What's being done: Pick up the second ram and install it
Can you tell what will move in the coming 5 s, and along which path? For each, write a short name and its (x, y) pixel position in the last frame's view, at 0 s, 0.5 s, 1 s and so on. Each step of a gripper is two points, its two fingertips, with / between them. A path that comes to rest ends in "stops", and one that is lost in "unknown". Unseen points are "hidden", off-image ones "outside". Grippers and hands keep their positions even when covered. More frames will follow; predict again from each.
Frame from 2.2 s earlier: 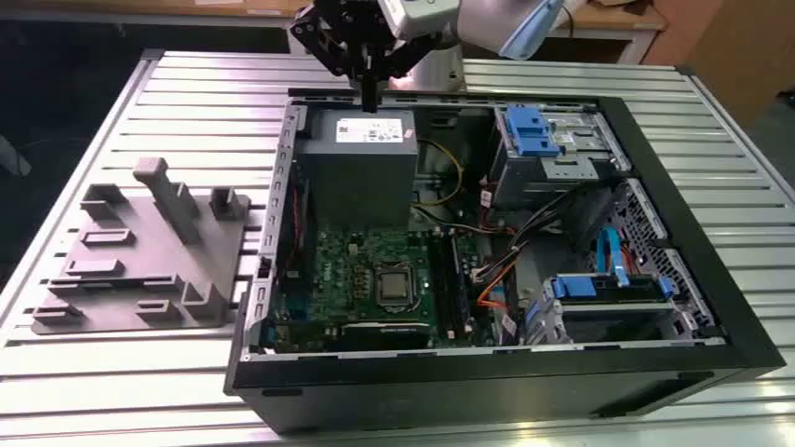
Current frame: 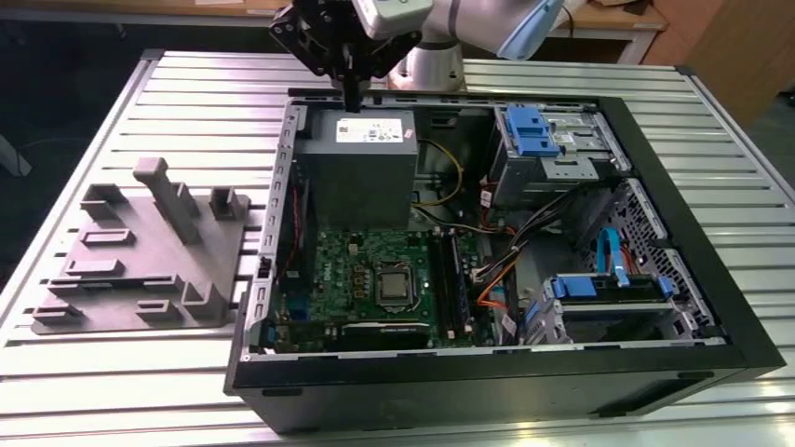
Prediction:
gripper: (356, 108)/(356, 108) (341, 108)/(341, 108) (322, 108)/(322, 108) (303, 108)/(303, 108) (282, 108)/(282, 108) (260, 107)/(260, 107) (237, 107)/(237, 107) (210, 107)/(210, 107) (187, 108)/(187, 108) (175, 111)/(175, 111) (166, 115)/(166, 115)

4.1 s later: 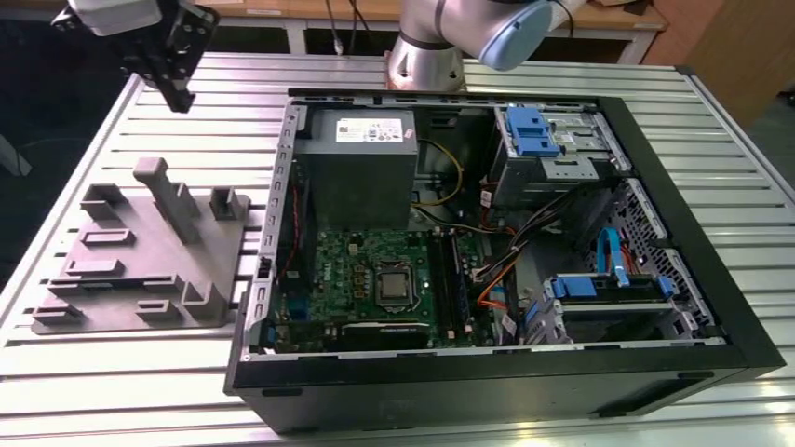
gripper: (184, 108)/(184, 108) (173, 111)/(173, 111) (164, 116)/(164, 116) (150, 119)/(150, 119) (133, 123)/(133, 123) (120, 127)/(120, 127) (112, 132)/(112, 132) (106, 135)/(106, 135) (98, 140)/(98, 140) (94, 145)/(94, 145) (94, 145)/(94, 145)

